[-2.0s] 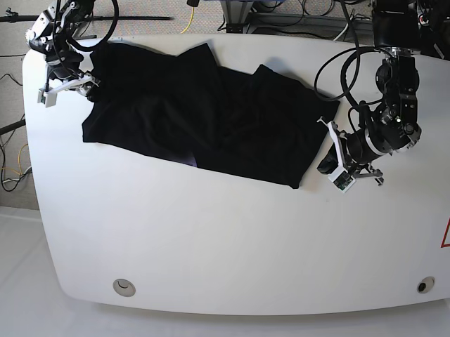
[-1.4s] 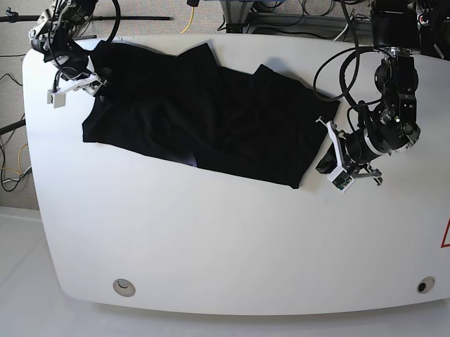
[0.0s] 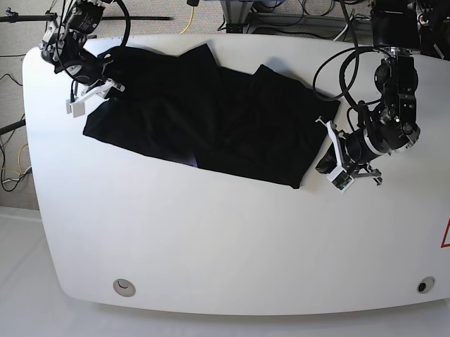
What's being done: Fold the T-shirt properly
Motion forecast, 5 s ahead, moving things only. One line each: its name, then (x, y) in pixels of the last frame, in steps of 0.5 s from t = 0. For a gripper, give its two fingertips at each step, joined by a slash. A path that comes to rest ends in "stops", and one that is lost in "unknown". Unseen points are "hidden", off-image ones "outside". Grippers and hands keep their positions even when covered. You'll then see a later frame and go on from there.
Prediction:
black T-shirt with sun print: (210, 116) (210, 121) (216, 127) (219, 127) (220, 128) (221, 131) (232, 133) (244, 136) (251, 137) stops
robot's left gripper: (319, 174)/(319, 174) (318, 170)/(318, 169) (317, 169)/(317, 169) (324, 152)/(324, 152) (311, 139)/(311, 138) (307, 140)/(306, 140) (306, 140)/(306, 140) (300, 139)/(300, 139) stops
robot's right gripper: (128, 102)/(126, 101) (125, 117)/(123, 117) (147, 127)/(145, 127) (153, 127)/(150, 127) (152, 129)/(150, 129) (163, 134)/(161, 134) (190, 145)/(187, 145) (229, 148)/(226, 149) (270, 153)/(268, 155) (280, 149)/(278, 150) (270, 142)/(268, 144)

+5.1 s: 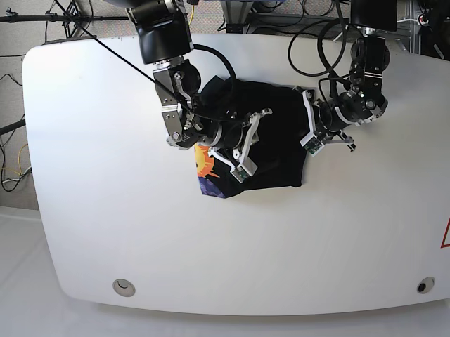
black T-shirt with sun print: (252, 137) (252, 137) (252, 137) (252, 137) (252, 137) (252, 138) (255, 137) (259, 136) stops
robot's left gripper: (296, 140)/(296, 139) (299, 168)/(299, 168) (324, 174)/(323, 174) (334, 173)/(334, 173) (335, 173)/(335, 173) (337, 173)/(337, 173) (338, 173)/(338, 173) (344, 174)/(344, 174) (338, 181)/(338, 180) (297, 168)/(297, 168) (270, 132)/(270, 132)
robot's right gripper: (269, 143)/(267, 144) (269, 143)/(267, 144) (269, 143)/(267, 144) (288, 133)/(268, 149) (309, 119)/(288, 145) (326, 106)/(307, 135) (342, 118)/(324, 150) (340, 119)/(322, 150) (322, 135)/(302, 164) (261, 187)/(260, 188) (244, 210)/(244, 210)

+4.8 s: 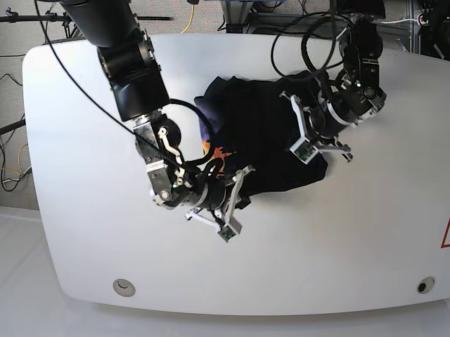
black T-shirt with sun print: (261, 136) (261, 136) (258, 139) (261, 149) (261, 154) (261, 155) (261, 154) (261, 155) (264, 171) (266, 187) (266, 194)
robot's left gripper: (286, 153)/(286, 153) (262, 118)/(262, 118) (265, 113)/(265, 113) (283, 138)/(283, 138) (295, 162)/(294, 162) (294, 182)/(294, 182) (289, 206)/(289, 206) (320, 205)/(320, 205) (363, 171)/(363, 171) (379, 155)/(378, 155) (377, 153)/(377, 153)
robot's right gripper: (249, 201)/(248, 202) (238, 212)/(238, 212) (226, 196)/(226, 196) (206, 177)/(206, 177) (189, 144)/(189, 144) (197, 110)/(196, 110) (223, 93)/(223, 93) (257, 102)/(256, 102) (275, 113)/(275, 113) (270, 139)/(270, 139) (266, 149)/(266, 149)

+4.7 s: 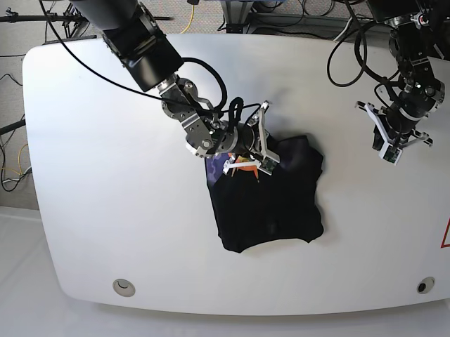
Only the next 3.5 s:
robot's left gripper: (377, 153)/(377, 153) (378, 154)/(377, 154) (381, 150)/(381, 150) (432, 121)/(432, 120) (437, 37)/(436, 37) outside outside outside
robot's right gripper: (268, 147)/(268, 147) (255, 148)/(255, 148) (123, 143)/(123, 143) (17, 75)/(17, 75) (12, 10)/(11, 10) outside outside outside

